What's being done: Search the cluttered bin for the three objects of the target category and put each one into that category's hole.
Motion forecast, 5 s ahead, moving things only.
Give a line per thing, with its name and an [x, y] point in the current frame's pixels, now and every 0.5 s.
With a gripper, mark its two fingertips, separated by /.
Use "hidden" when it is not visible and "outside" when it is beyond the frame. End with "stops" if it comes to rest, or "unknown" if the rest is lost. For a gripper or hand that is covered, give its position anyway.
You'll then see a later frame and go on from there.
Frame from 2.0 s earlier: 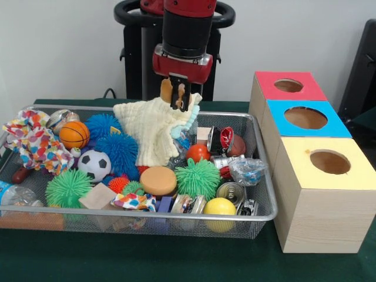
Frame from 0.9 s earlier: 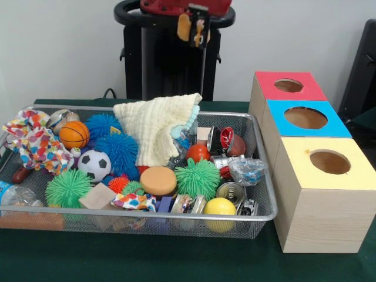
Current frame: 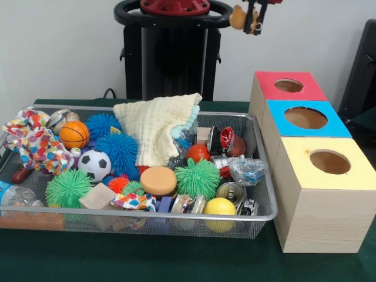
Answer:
small tan teddy bear: [243, 19] [268, 35] [274, 41] [270, 54] [270, 60] [271, 61] [273, 55] [283, 45] [279, 49] [276, 59] [279, 65]
gripper: [251, 33]/[251, 33] [277, 47]/[277, 47] [280, 51]/[280, 51] [276, 67]/[275, 67] [274, 71]/[274, 71] [276, 71]/[276, 71] [278, 66]/[278, 66] [288, 56]/[288, 56] [285, 61]/[285, 61] [280, 71]/[280, 71] [285, 77]/[285, 77]

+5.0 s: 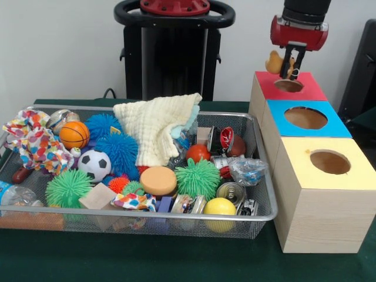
small tan teddy bear: [279, 65] [284, 66] [287, 68] [289, 71] [293, 73] [295, 75] [292, 81] stops
gripper: [285, 77]/[285, 77] [290, 78]/[290, 78] [292, 80]/[292, 80] [295, 83]/[295, 83] [300, 85]/[300, 85] [302, 86]/[302, 86] [311, 88]/[292, 86] [311, 88]/[291, 86] [312, 87]/[292, 84] [318, 81]/[298, 79] [319, 80]/[299, 78]

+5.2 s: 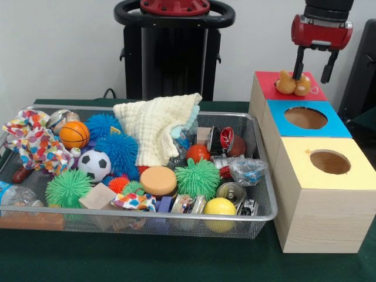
gripper: [318, 80]/[298, 78] [309, 81]/[288, 79] [302, 86]/[281, 83] [303, 93]/[281, 90] [282, 100]/[261, 97] [274, 100]/[253, 97] [284, 96]/[263, 93] [288, 94]/[267, 91] [284, 92]/[264, 90] [282, 91]/[263, 89] [279, 88]/[261, 86]

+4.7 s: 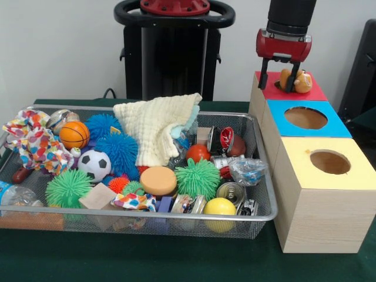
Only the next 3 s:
gripper: [282, 90]/[262, 87] [279, 87]/[261, 85] [280, 86]/[262, 84] [274, 86]/[255, 84] [273, 79]/[252, 77] [274, 50]/[253, 47] [251, 27]/[228, 24]

